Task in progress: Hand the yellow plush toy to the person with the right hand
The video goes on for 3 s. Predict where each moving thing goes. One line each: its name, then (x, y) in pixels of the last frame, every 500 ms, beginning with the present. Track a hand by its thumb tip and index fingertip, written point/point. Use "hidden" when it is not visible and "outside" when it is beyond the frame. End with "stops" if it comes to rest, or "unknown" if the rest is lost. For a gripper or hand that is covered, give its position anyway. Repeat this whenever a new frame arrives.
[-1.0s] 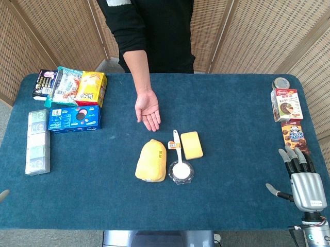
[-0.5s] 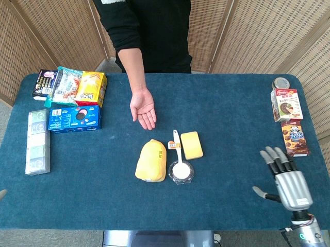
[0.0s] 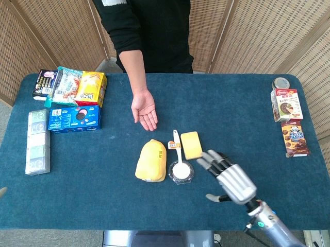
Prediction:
yellow plush toy: (152, 162) (152, 162) (152, 161) (152, 161) (147, 164) (150, 136) (159, 118)
right robot hand: (207, 196)/(197, 160) (177, 194)/(163, 162) (165, 187)/(152, 158) (161, 180)/(150, 158) (154, 181)/(143, 160) (159, 155)/(149, 133) (165, 133)/(158, 110)

